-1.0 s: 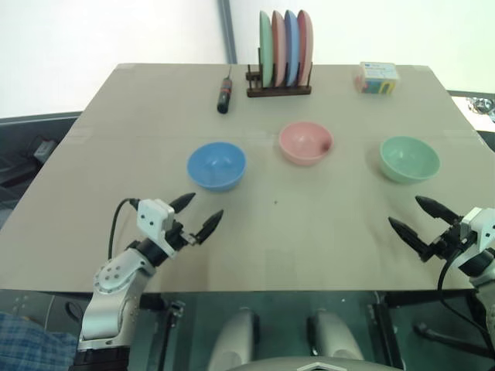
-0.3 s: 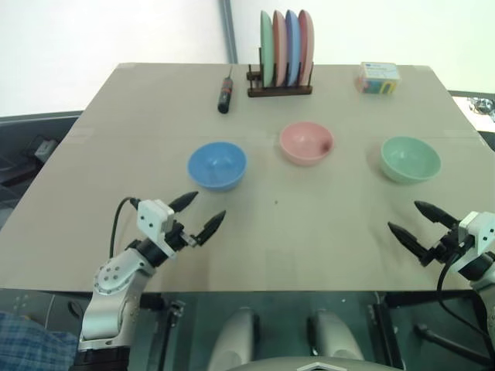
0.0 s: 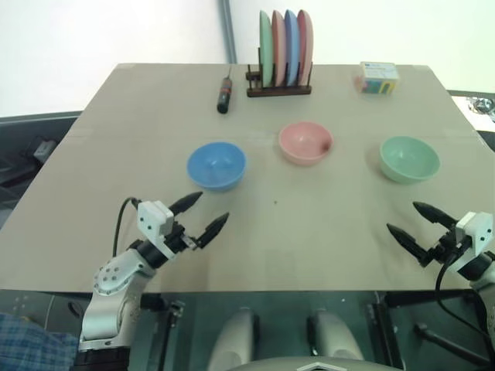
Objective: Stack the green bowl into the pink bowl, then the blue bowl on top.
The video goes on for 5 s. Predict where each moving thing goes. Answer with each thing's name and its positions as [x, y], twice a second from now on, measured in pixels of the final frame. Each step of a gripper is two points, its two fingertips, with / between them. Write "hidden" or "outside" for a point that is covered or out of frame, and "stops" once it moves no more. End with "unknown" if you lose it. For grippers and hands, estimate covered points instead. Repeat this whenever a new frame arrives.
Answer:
pink bowl: [306, 143] [306, 143] [306, 142] [306, 141] [305, 165] [301, 196] [296, 204] stops
green bowl: [408, 159] [408, 159] [408, 158] [407, 156] [407, 155] [407, 155] [407, 155] [407, 155] [413, 153] [365, 163] [308, 186]
left gripper: [203, 192]/[230, 213] [209, 191]/[234, 213] [206, 193]/[232, 215] [199, 202]/[227, 222] [200, 203]/[228, 225] [207, 201]/[233, 225] [217, 200]/[240, 225] [248, 187]/[267, 219] [253, 186]/[272, 217] [248, 187]/[268, 220] [245, 187]/[263, 220]
right gripper: [412, 202]/[386, 224] [367, 168]/[350, 197] [330, 147]/[320, 175] [316, 149]/[310, 165] [315, 177]/[312, 187] [314, 205]/[314, 225] [307, 197]/[314, 239] [384, 148]/[368, 179] [397, 158]/[385, 176] [357, 180]/[352, 189] [304, 194]/[309, 217]

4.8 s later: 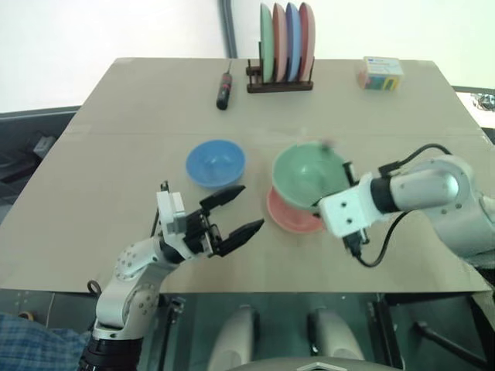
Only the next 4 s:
green bowl: [309, 176] [306, 196] [304, 198] [302, 199] [303, 198] [306, 197] [306, 196] stops
blue bowl: [214, 165] [214, 165] [214, 165] [214, 165] [223, 154] [234, 141] [274, 158] [295, 182] [308, 196]
left gripper: [245, 186]/[265, 220] [244, 187]/[262, 220] [229, 179]/[246, 209] [214, 170]/[230, 197] [228, 164]/[239, 183] [243, 156]/[248, 165] [249, 156]/[257, 171] [234, 159]/[244, 178] [216, 165]/[227, 187]
right gripper: [314, 203]/[312, 213] [293, 184]/[305, 222] [331, 164]/[332, 205] [370, 144]/[360, 188] [372, 140]/[361, 186] [375, 138]/[363, 184] [387, 148]/[373, 190] [402, 160]/[386, 197] [421, 179]/[404, 213]

